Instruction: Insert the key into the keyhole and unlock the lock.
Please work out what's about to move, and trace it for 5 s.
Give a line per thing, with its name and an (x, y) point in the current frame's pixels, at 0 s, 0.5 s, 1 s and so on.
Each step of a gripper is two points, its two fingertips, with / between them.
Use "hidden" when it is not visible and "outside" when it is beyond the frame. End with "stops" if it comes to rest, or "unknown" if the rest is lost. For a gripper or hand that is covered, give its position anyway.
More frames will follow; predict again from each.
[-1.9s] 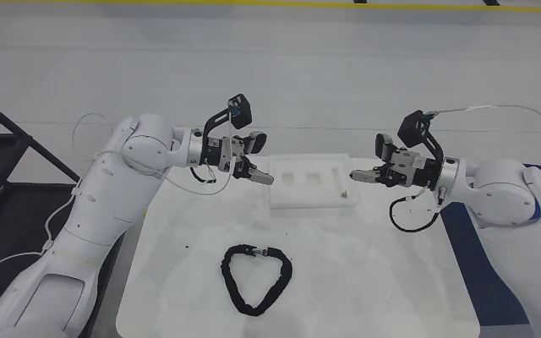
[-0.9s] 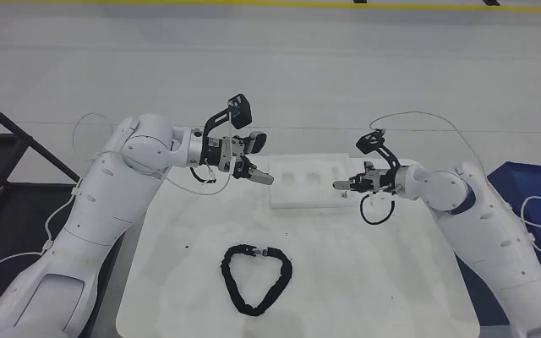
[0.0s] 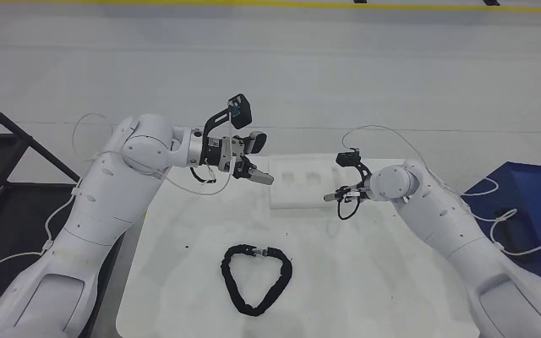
robot's left gripper: (264, 141)/(272, 184) (264, 141)/(272, 184) (264, 141)/(272, 184) (264, 141)/(272, 184) (264, 141)/(272, 184) (264, 141)/(272, 184) (264, 141)/(272, 184) (264, 141)/(273, 184) (260, 179)/(265, 223) (259, 202)/(261, 248) (258, 208)/(259, 253)
robot's right gripper: (322, 199)/(354, 194) (332, 197)/(347, 195) (340, 195)/(347, 195) (344, 190)/(345, 190) (342, 178)/(343, 178) (350, 164)/(351, 164) (356, 159)/(357, 159) stops

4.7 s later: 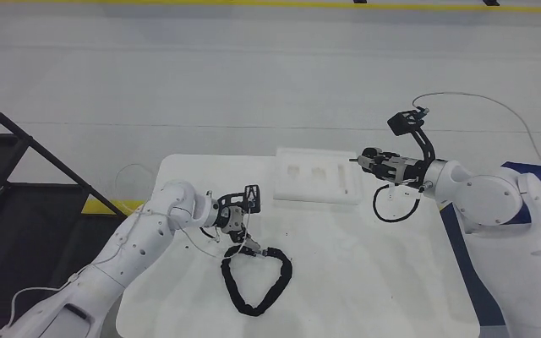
small metal key: (358, 160) (358, 160) (358, 160) (358, 160) (358, 160) (358, 160) (347, 172) (336, 186) (329, 194) (328, 199) (326, 207)
black chain lock: (257, 278) (257, 278) (257, 278) (257, 278) (257, 278) (256, 278) (268, 264) (287, 240) (298, 228) (300, 226) (305, 220)
robot's left gripper: (257, 206)/(259, 250) (258, 208)/(259, 253) (256, 208)/(255, 256) (256, 222)/(252, 270) (261, 227)/(256, 272) (265, 250)/(265, 252) (278, 237)/(278, 238) (298, 218)/(298, 220) (309, 208)/(309, 210) (309, 208)/(309, 210) (312, 203)/(313, 205)
robot's right gripper: (356, 159)/(357, 159) (356, 159)/(357, 159) (356, 159)/(357, 159) (356, 159)/(357, 159) (356, 159)/(357, 159) (356, 159)/(357, 159) (353, 162)/(354, 162) (329, 187)/(330, 187) (328, 194)/(328, 193) (327, 194)/(328, 194) (325, 207)/(326, 207)

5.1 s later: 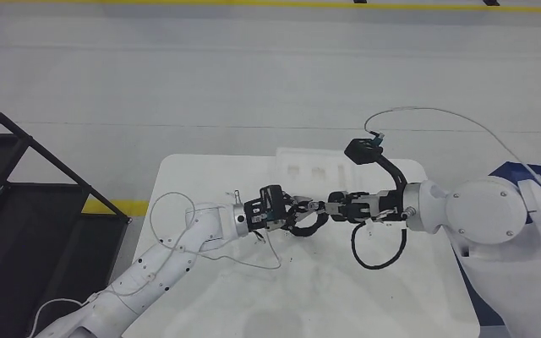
small metal key: (325, 209) (322, 202) (322, 202) (321, 201) (321, 200) (322, 199) (321, 196) (321, 192) (320, 193) stops
robot's right gripper: (323, 207)/(324, 207) (321, 199)/(322, 199) (321, 201)/(322, 200) (320, 200)/(321, 200) (321, 196)/(321, 196) (321, 194)/(322, 194) (319, 190)/(319, 190) (319, 186)/(320, 186) (317, 187)/(318, 187) stops

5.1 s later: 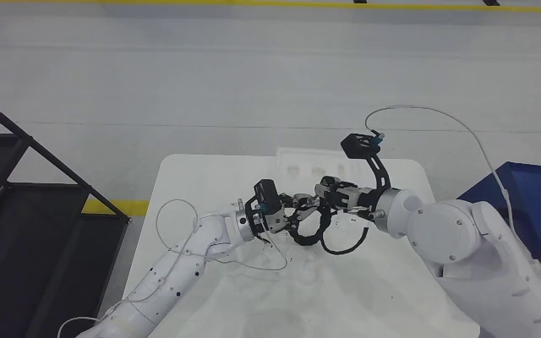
black chain lock: (309, 221) (309, 221) (309, 221) (307, 220) (306, 220) (305, 220) (301, 219) (296, 219) stops
robot's left gripper: (316, 201)/(316, 203) (316, 202)/(317, 203) (316, 201)/(317, 203) (314, 199)/(315, 201) (312, 197)/(313, 199) (312, 197)/(313, 199) (311, 197)/(312, 199) (305, 196)/(305, 198) (301, 193)/(302, 195) (306, 196)/(307, 198) (310, 198)/(310, 200)
robot's right gripper: (314, 187)/(315, 187) (313, 187)/(314, 187) (313, 187)/(314, 187) (312, 188)/(313, 187) (310, 188)/(311, 188) (310, 190)/(311, 189) (294, 192)/(326, 184) (294, 216)/(332, 172) (305, 237)/(331, 183) (298, 236)/(322, 176) (294, 242)/(313, 181)

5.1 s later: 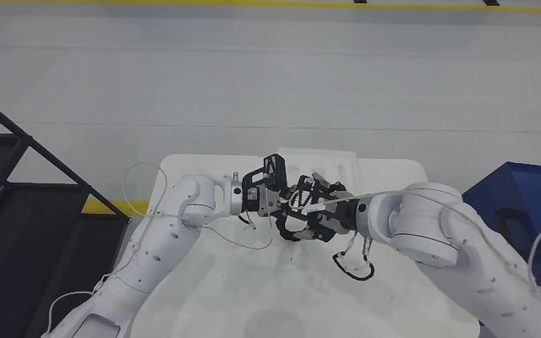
small metal key: hidden hidden (308, 201) hidden hidden (310, 203) (313, 202) (312, 193) (312, 190) (308, 197) (301, 206)
black chain lock: (295, 216) (292, 217) (288, 221) (288, 223) (292, 224) (294, 224) (295, 223) (296, 220) (299, 220) (300, 225) (300, 232)
robot's left gripper: (310, 199)/(310, 201) (307, 200)/(307, 202) (305, 205)/(305, 207) (305, 208)/(305, 210) (307, 209)/(307, 211) (309, 211)/(309, 213) (310, 207)/(310, 209) (307, 201)/(307, 203) (310, 198)/(310, 200) (306, 190)/(306, 192) (292, 199)/(293, 200)
robot's right gripper: (295, 241)/(314, 180) (301, 236)/(319, 174) (311, 226)/(319, 177) (310, 213)/(313, 192) (308, 210)/(311, 196) (310, 204)/(312, 200) (311, 203)/(313, 200) (313, 208)/(335, 184) (305, 221)/(319, 194) (313, 208)/(313, 207) (327, 215)/(328, 214)

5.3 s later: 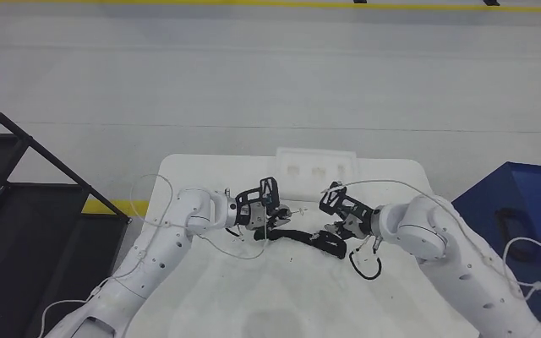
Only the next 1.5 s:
small metal key: (298, 212) (302, 232) (307, 252) (309, 264)
robot's left gripper: (290, 216)/(290, 217) (288, 197)/(290, 234) (283, 131)/(287, 181) (281, 109)/(285, 161)
robot's right gripper: (324, 231)/(335, 211) (325, 234)/(346, 190) (328, 204)/(342, 154) (331, 181)/(346, 132)

